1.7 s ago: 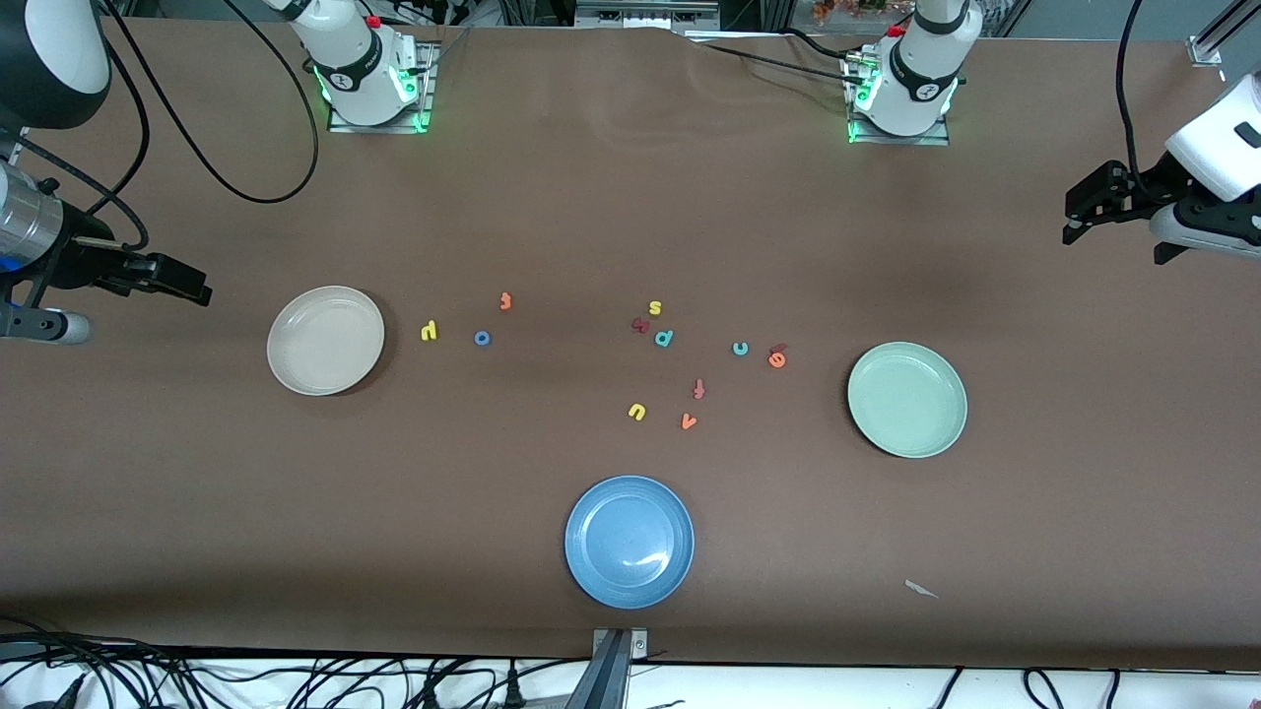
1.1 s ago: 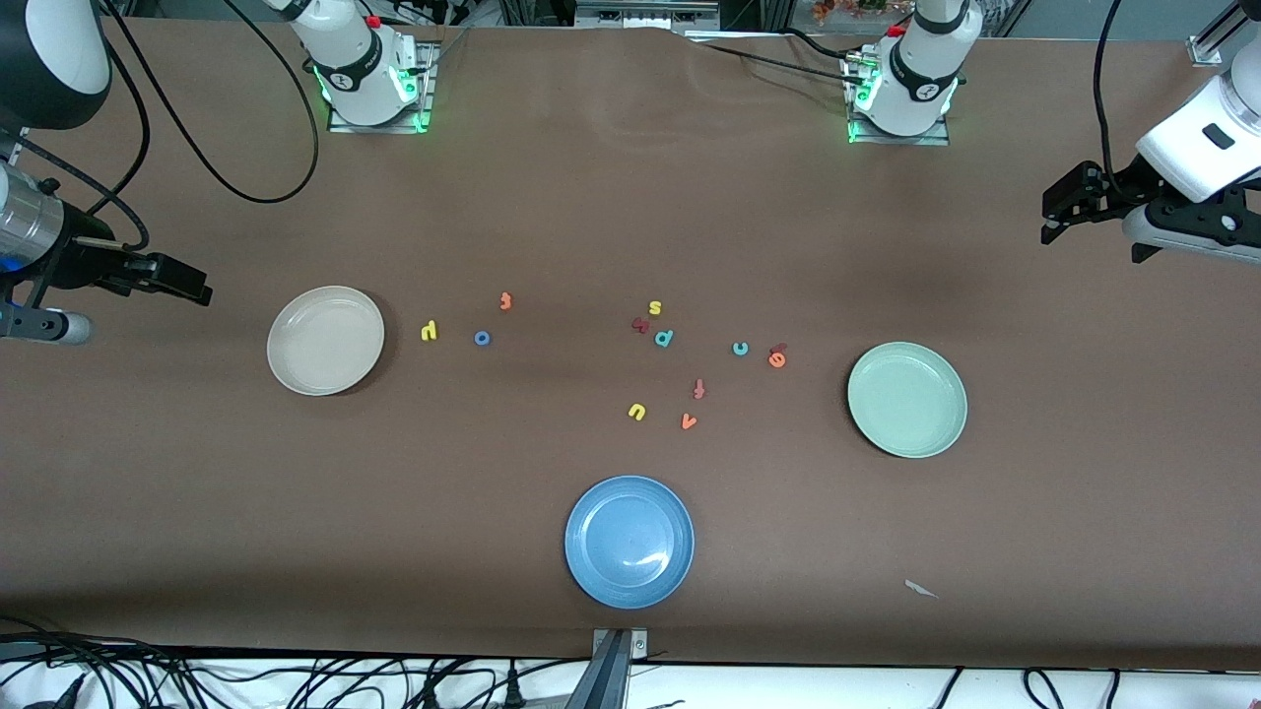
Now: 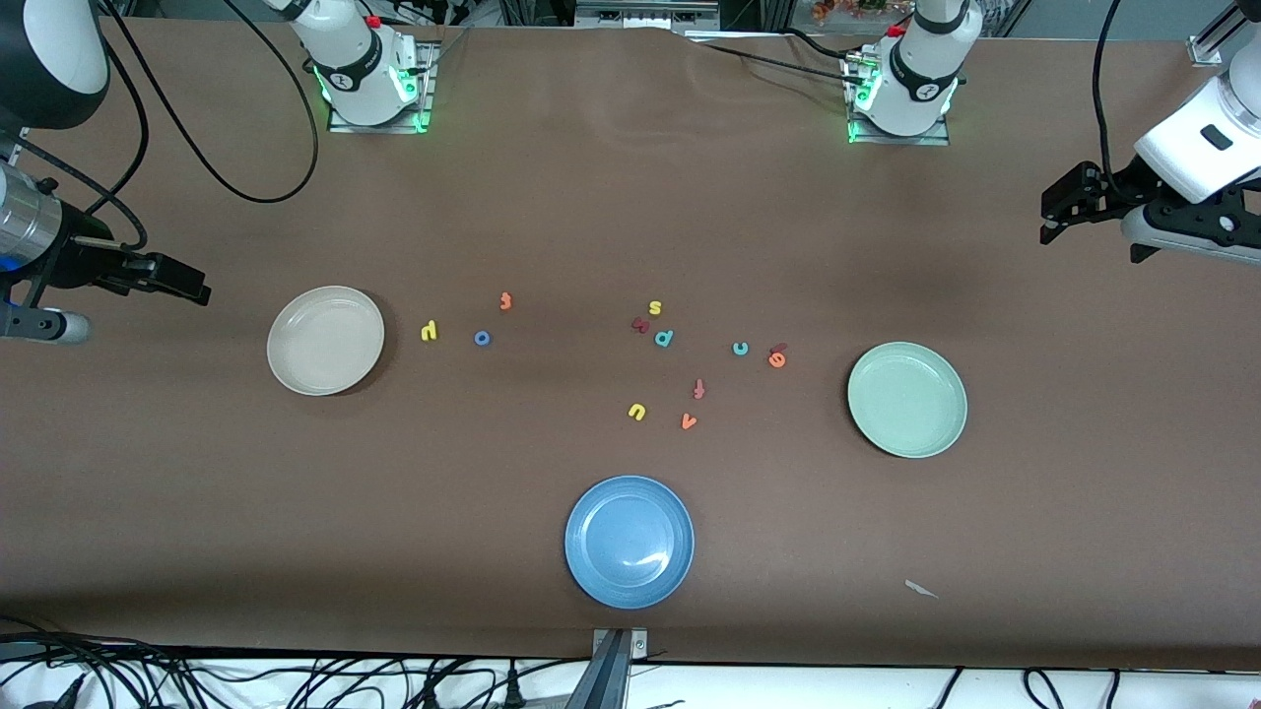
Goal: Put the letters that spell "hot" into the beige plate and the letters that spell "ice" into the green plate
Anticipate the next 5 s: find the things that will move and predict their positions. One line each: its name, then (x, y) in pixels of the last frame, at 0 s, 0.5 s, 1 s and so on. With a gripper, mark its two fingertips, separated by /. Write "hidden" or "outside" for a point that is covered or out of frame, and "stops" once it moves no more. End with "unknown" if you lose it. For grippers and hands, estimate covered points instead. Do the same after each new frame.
robot's left gripper: (1046, 237)/(1129, 254) (1045, 237)/(1129, 254) (1045, 237)/(1128, 254) (1042, 237)/(1125, 254) (1041, 237)/(1124, 254) (1041, 237)/(1124, 254) (1041, 237)/(1123, 254) (1041, 237)/(1123, 254) (1041, 237)/(1123, 254) (1039, 237)/(1121, 254) (980, 253)/(1058, 275)

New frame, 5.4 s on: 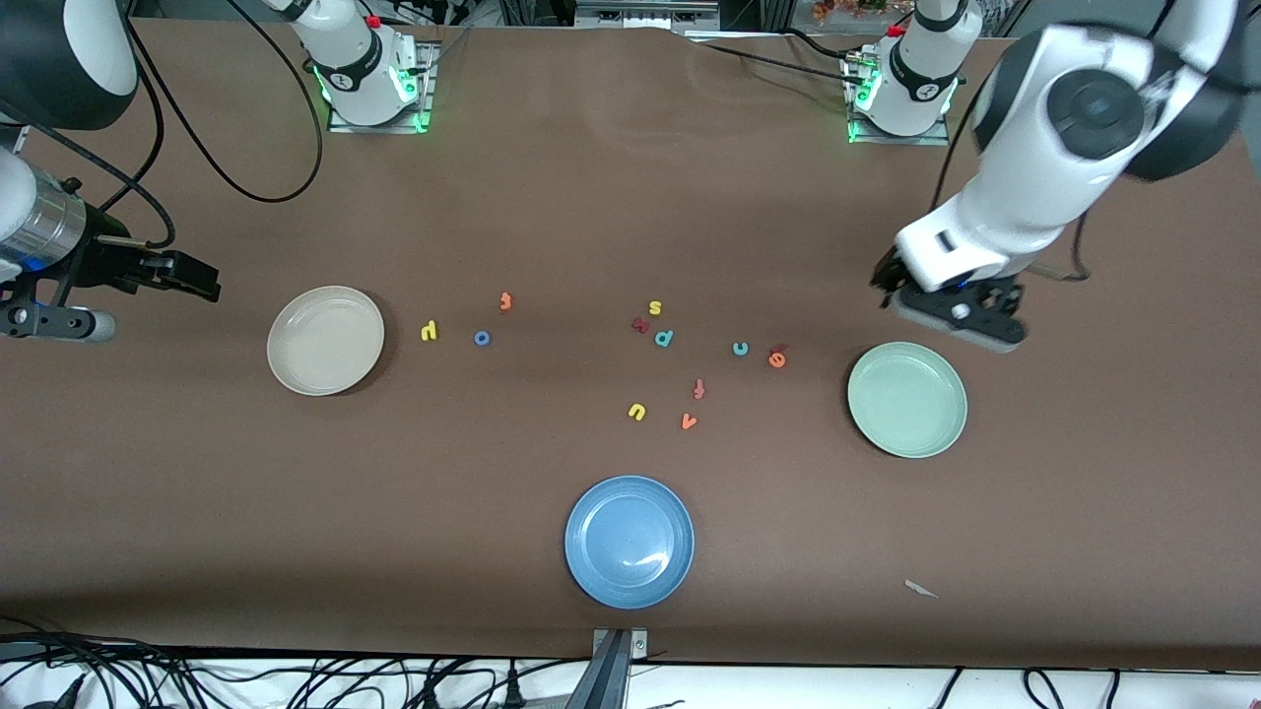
robot's left gripper: (890, 301)/(959, 326) (815, 347)/(872, 374) (758, 345)/(814, 359) (726, 346)/(776, 356) (724, 338)/(764, 346) (722, 337)/(756, 345) (733, 341)/(752, 347) (740, 348)/(755, 352) (800, 360)/(815, 365) (890, 381)/(905, 389) (883, 380)/(911, 396)
robot's right gripper: (141, 287)/(214, 295) (140, 287)/(214, 294) (171, 290)/(244, 293) (284, 329)/(351, 323) (358, 352)/(414, 344) (393, 344)/(441, 336) (409, 331)/(441, 324) (417, 337)/(445, 329) (420, 336)/(440, 331) (422, 334)/(435, 331) (354, 330)/(369, 329)

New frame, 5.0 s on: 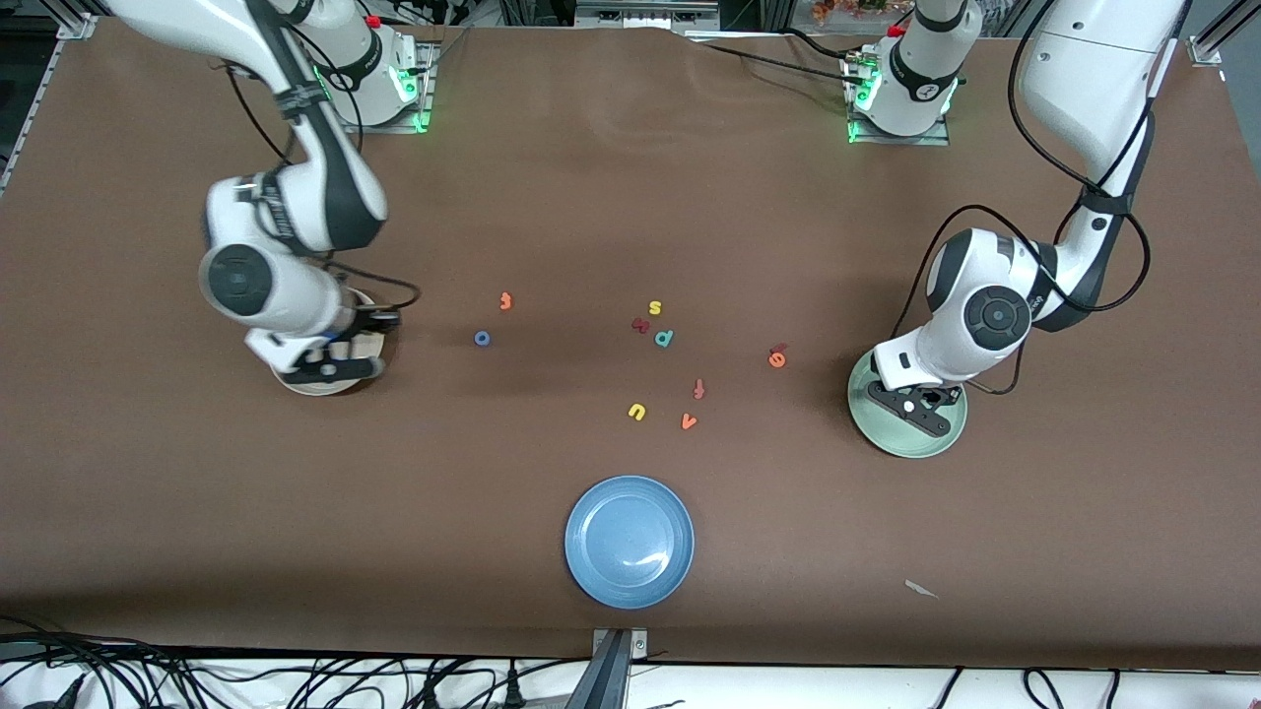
orange letter e: (776, 358) (776, 358) (776, 358) hidden hidden hidden hidden hidden hidden hidden (877, 382)
robot's left gripper: (884, 380)/(909, 394) (861, 377)/(913, 398) (777, 357)/(830, 361) (763, 360)/(796, 360) (761, 361)/(791, 361) (766, 361)/(781, 361) (787, 372)/(803, 373) (885, 385)/(902, 391) (877, 374)/(893, 381) (855, 369)/(902, 391) (784, 339)/(825, 372)
robot's right gripper: (366, 330)/(381, 328) (297, 334)/(311, 334) (304, 339)/(318, 339) (288, 344)/(328, 343) (360, 342)/(414, 346) (443, 335)/(491, 348) (460, 333)/(505, 347) (464, 330)/(502, 342) (471, 333)/(498, 341) (474, 333)/(489, 338) (473, 333)/(487, 337)

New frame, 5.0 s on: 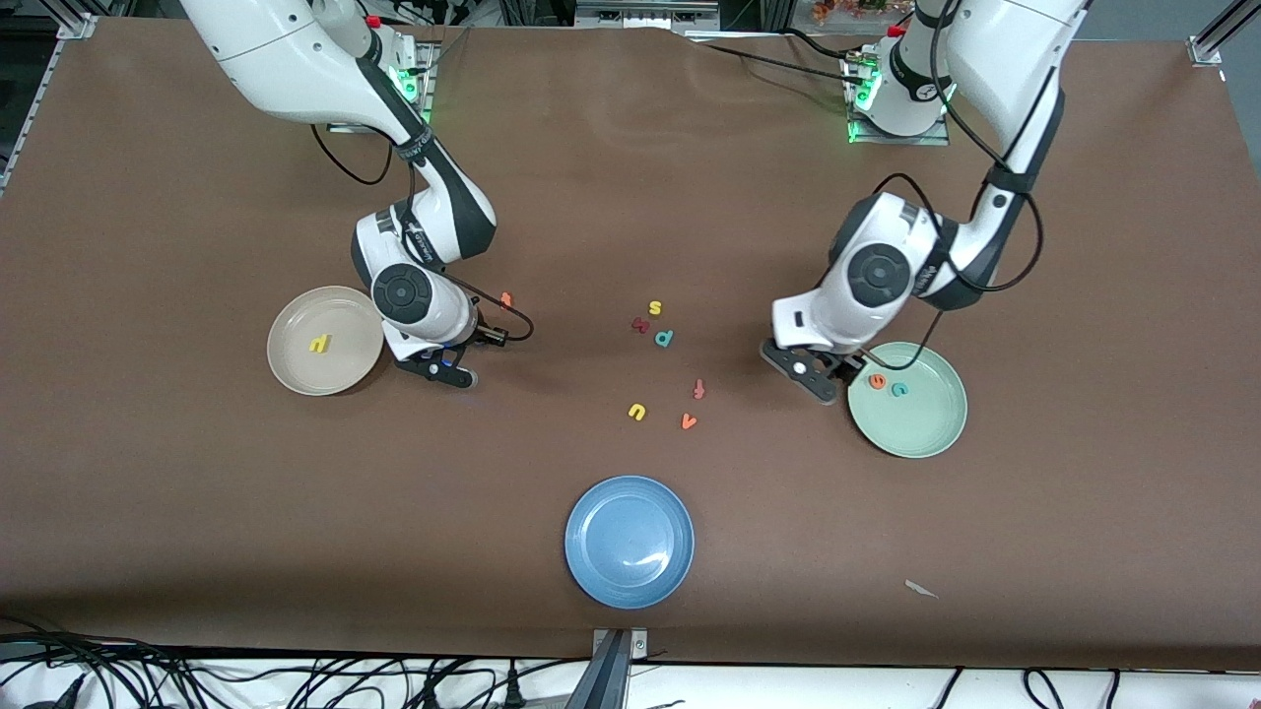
robot's left gripper: (787, 341)/(829, 374) (771, 339)/(797, 365) (773, 342)/(790, 360) (784, 354)/(787, 358) (851, 381)/(855, 385) (891, 398)/(895, 403) (884, 404)/(912, 435) (904, 358)/(956, 395) (976, 271)/(1046, 294) (1015, 234)/(1095, 252) (1016, 241)/(1096, 255)
robot's right gripper: (474, 333)/(488, 337) (402, 334)/(418, 338) (318, 327)/(334, 328) (319, 323)/(345, 325) (342, 322)/(395, 327) (436, 307)/(485, 308) (476, 307)/(521, 307) (493, 301)/(523, 302) (501, 303)/(513, 303) (496, 305)/(506, 305) (408, 307)/(419, 309)

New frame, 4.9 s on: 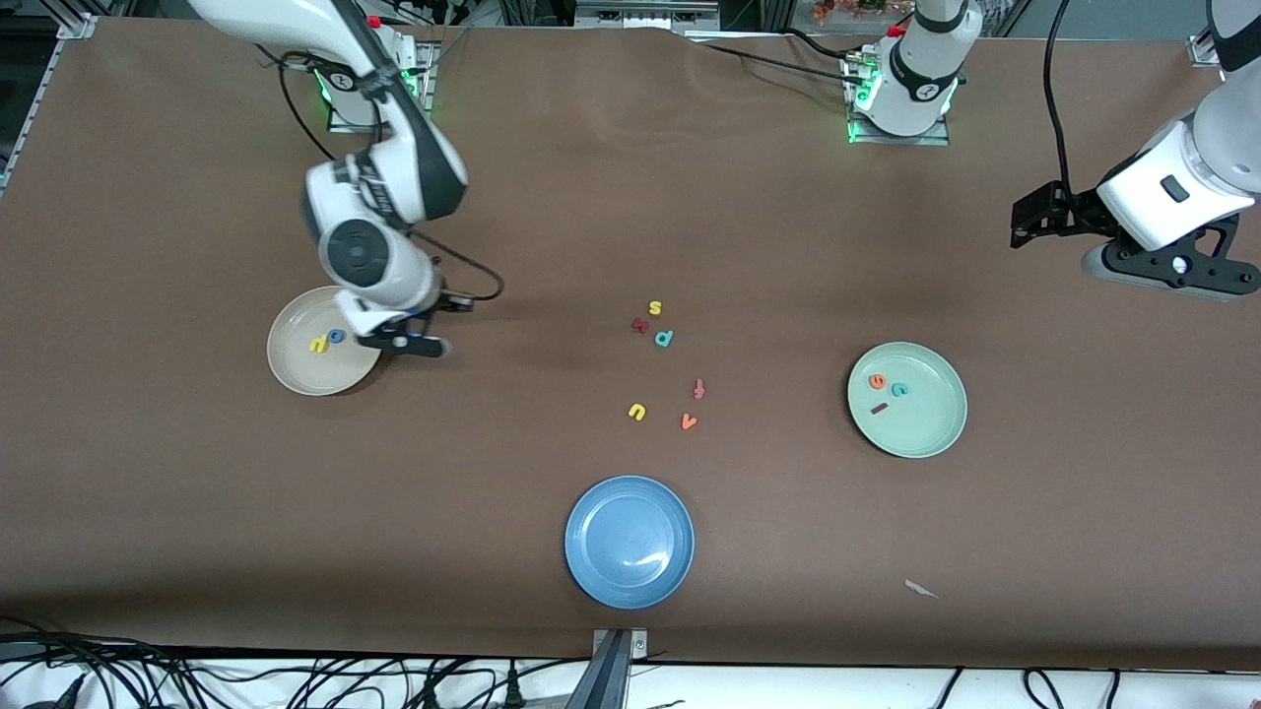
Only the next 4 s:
robot's left gripper: (1016, 239)/(1096, 254) (1014, 243)/(1093, 258) (1011, 246)/(1090, 260) (1013, 256)/(1092, 269) (1011, 260)/(1090, 273) (1014, 260)/(1092, 273) (1018, 261)/(1096, 273) (1020, 261)/(1098, 273) (1042, 270)/(1121, 279)
robot's right gripper: (437, 305)/(448, 307) (347, 310)/(358, 311) (341, 314)/(355, 315) (279, 327)/(333, 333) (181, 310)/(250, 320) (154, 312)/(226, 323) (144, 315)/(214, 324) stops

